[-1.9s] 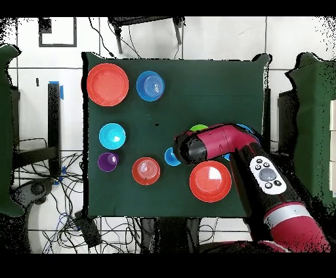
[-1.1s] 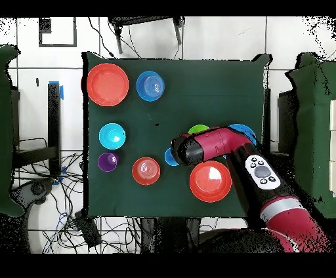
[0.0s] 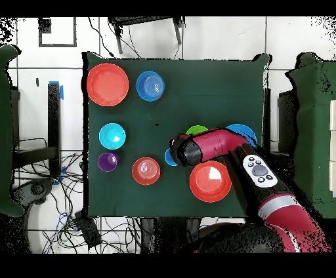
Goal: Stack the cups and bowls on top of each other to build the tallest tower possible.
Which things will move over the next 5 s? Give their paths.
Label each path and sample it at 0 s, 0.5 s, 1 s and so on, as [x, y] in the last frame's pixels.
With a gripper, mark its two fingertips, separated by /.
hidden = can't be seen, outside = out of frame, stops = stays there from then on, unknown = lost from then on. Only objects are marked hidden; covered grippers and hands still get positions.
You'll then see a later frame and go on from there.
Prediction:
gripper: [177, 140]/[186, 138] [177, 141]/[187, 138] [178, 141]/[187, 138] [178, 142]/[187, 138] [181, 138]/[190, 135] [180, 125]/[186, 123] [187, 123]/[187, 123] [189, 122]/[189, 122] [190, 123]/[199, 120] [189, 123]/[199, 121] [191, 132]/[200, 130]

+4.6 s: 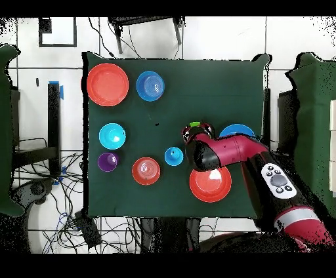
green bowl: [197, 134] [196, 134] [193, 135] [191, 135] stops
gripper: [189, 123]/[199, 121] [191, 131]/[200, 130] [188, 134]/[197, 132] [183, 131]/[193, 129] [183, 130]/[192, 129] [183, 128]/[192, 126] [184, 119]/[193, 117] [185, 118]/[194, 117] [182, 120]/[192, 118] stops

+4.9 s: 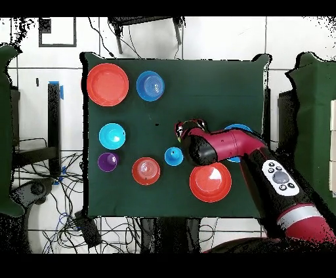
gripper: [181, 120]/[191, 118] [181, 121]/[191, 119] [179, 120]/[189, 118] [179, 122]/[188, 119] [172, 128]/[181, 124] [173, 129]/[182, 125] [180, 129]/[189, 125] [180, 128]/[189, 125] [183, 128]/[192, 125] [183, 128]/[192, 125] [188, 124]/[198, 121]

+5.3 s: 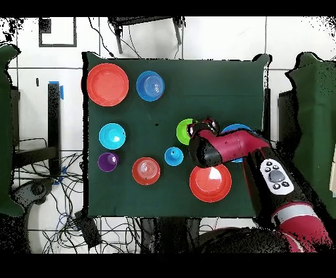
gripper: [196, 119]/[206, 117] [194, 117]/[204, 114] [190, 116]/[200, 113] [188, 114]/[197, 112] [185, 120]/[195, 118] [182, 144]/[192, 144] [174, 152]/[185, 151] [162, 141]/[172, 138] [167, 139]/[177, 136] [177, 146]/[187, 144] [173, 147]/[183, 144]

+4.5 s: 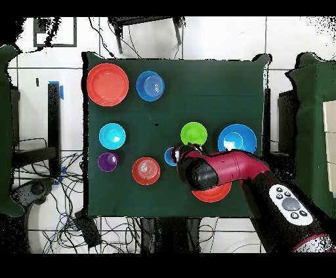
gripper: [177, 143]/[187, 141] [176, 148]/[186, 146] [171, 146]/[181, 143] [177, 148]/[187, 145] [181, 147]/[191, 145] [181, 147]/[191, 144] [181, 147]/[191, 145] [178, 152]/[188, 149] [176, 156]/[186, 153] stops

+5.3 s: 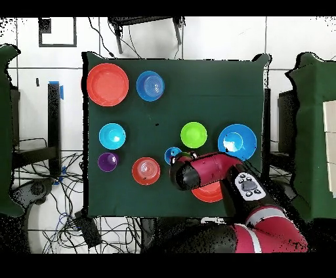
green bowl: [194, 135] [194, 135] [194, 134] [194, 128] [195, 127] [194, 128] [192, 131] stops
small blue cup: [174, 156] [174, 156] [174, 156] [176, 146] [178, 143] [178, 144] [160, 148] [152, 150] [150, 149] [146, 147] [147, 146]
gripper: [179, 155]/[188, 153] [178, 156]/[187, 153] [180, 153]/[189, 151] [185, 142]/[185, 142] [187, 139]/[187, 139] [186, 141]/[186, 141] [169, 145]/[169, 145] [161, 147]/[161, 147] [158, 146]/[158, 146] [155, 144]/[155, 144] [157, 143]/[157, 143]

